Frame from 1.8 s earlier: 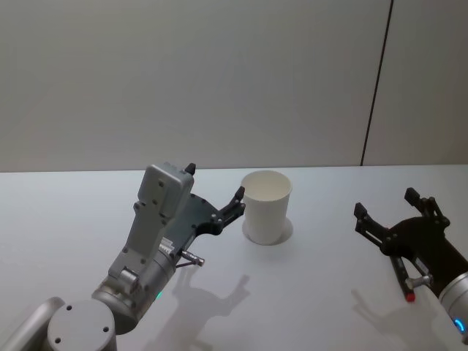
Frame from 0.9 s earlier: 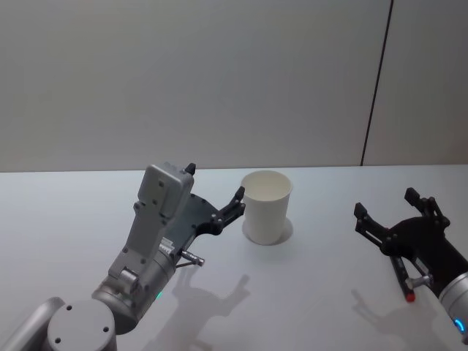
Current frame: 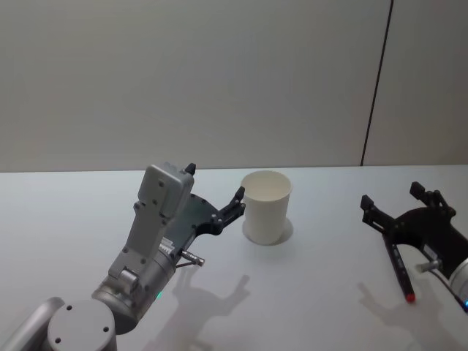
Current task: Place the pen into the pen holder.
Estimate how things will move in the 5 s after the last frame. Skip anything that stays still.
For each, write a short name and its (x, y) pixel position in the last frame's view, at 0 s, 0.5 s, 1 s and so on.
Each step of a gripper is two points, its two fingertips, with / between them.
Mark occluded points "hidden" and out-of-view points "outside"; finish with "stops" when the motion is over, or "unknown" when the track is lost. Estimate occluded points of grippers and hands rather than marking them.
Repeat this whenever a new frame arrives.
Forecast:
robot's right gripper: (366, 201)/(413, 187) (371, 203)/(417, 192) (374, 206)/(419, 197) (375, 206)/(420, 199) (377, 212)/(421, 209) (380, 217)/(423, 218) (381, 220)/(424, 221) (381, 220)/(424, 222) (378, 222)/(421, 223) (374, 226)/(416, 225) (375, 229)/(416, 227)

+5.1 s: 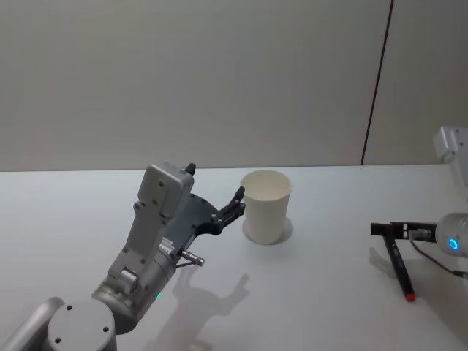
black marker with red ends: (398, 265) (398, 265) (398, 265) (398, 265) (398, 265) (398, 265) (403, 265) (402, 261) (399, 245) (397, 218) (395, 195)
robot's right gripper: (375, 230)/(417, 228) (373, 234)/(414, 231) (368, 237)/(408, 232) (369, 238)/(409, 233) (369, 239)/(409, 234) (373, 242)/(403, 238) (383, 242)/(393, 241) (383, 240)/(391, 239) (382, 220)/(389, 219) (382, 190)/(390, 189) (384, 162)/(391, 160)

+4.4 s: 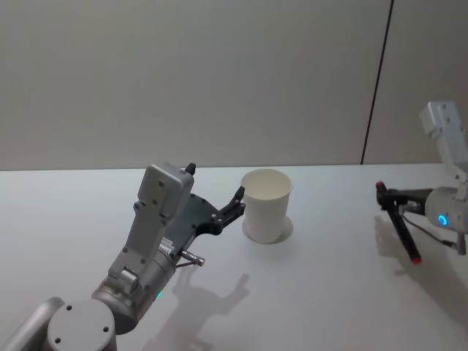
black marker with red ends: (398, 223) (395, 200) (393, 176) (386, 155) (365, 144) (343, 134) (327, 133) (314, 138) (302, 142) (292, 143) (286, 143)
robot's right gripper: (382, 197)/(389, 195) (384, 168)/(391, 166) (382, 143)/(390, 141) (376, 122)/(384, 119) (358, 106)/(367, 103) (334, 100)/(343, 96) (322, 104)/(331, 101) (312, 110)/(321, 108) (300, 115)/(308, 112) (291, 115)/(299, 113) (283, 115)/(291, 113)

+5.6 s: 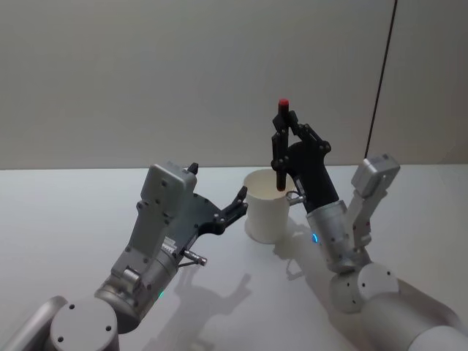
black marker with red ends: (282, 145) (274, 175) (262, 191) (258, 194) stops
robot's left gripper: (192, 168)/(239, 192) (192, 169)/(239, 192) (192, 169)/(239, 192) (192, 168)/(239, 192) (192, 168)/(239, 192) (192, 168)/(239, 192) (192, 169)/(239, 192) (192, 169)/(239, 192) (192, 169)/(239, 192) (192, 168)/(239, 192) (183, 172)/(228, 195)
robot's right gripper: (277, 117)/(285, 115) (270, 119)/(285, 115) (260, 121)/(294, 112) (264, 123)/(308, 113) (293, 124)/(338, 115) (330, 132)/(375, 124) (362, 146)/(408, 139) (385, 161)/(430, 153) (400, 175)/(445, 168) (408, 185)/(453, 179) (410, 188)/(455, 181)

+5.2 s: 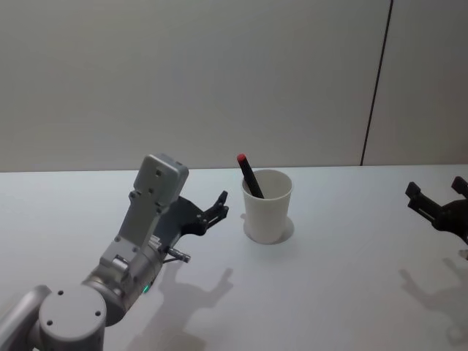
robot's left gripper: (176, 174)/(221, 197) (165, 186)/(208, 208) (156, 200)/(197, 223) (148, 212)/(187, 236) (139, 223)/(178, 244) (132, 229)/(173, 246) (131, 239)/(172, 254) (131, 252)/(172, 269) (132, 259)/(172, 276) (133, 256)/(173, 270) (133, 255)/(173, 268)

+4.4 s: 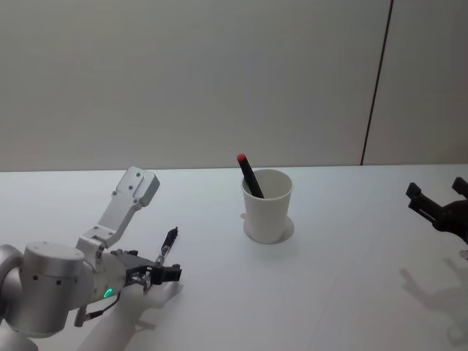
black and clear pen: (161, 260) (161, 260) (161, 260) (161, 260) (161, 260) (158, 258) (154, 254) (151, 250) (149, 235) (150, 208) (159, 176)
robot's left gripper: (133, 257)/(173, 272) (133, 254)/(173, 268) (135, 257)/(174, 271) (140, 263)/(166, 272) (139, 264)/(160, 272) (137, 261)/(154, 267) (139, 260)/(151, 264) (140, 257)/(146, 259) (139, 244)/(145, 246) (136, 219)/(142, 222) (142, 186)/(148, 189)

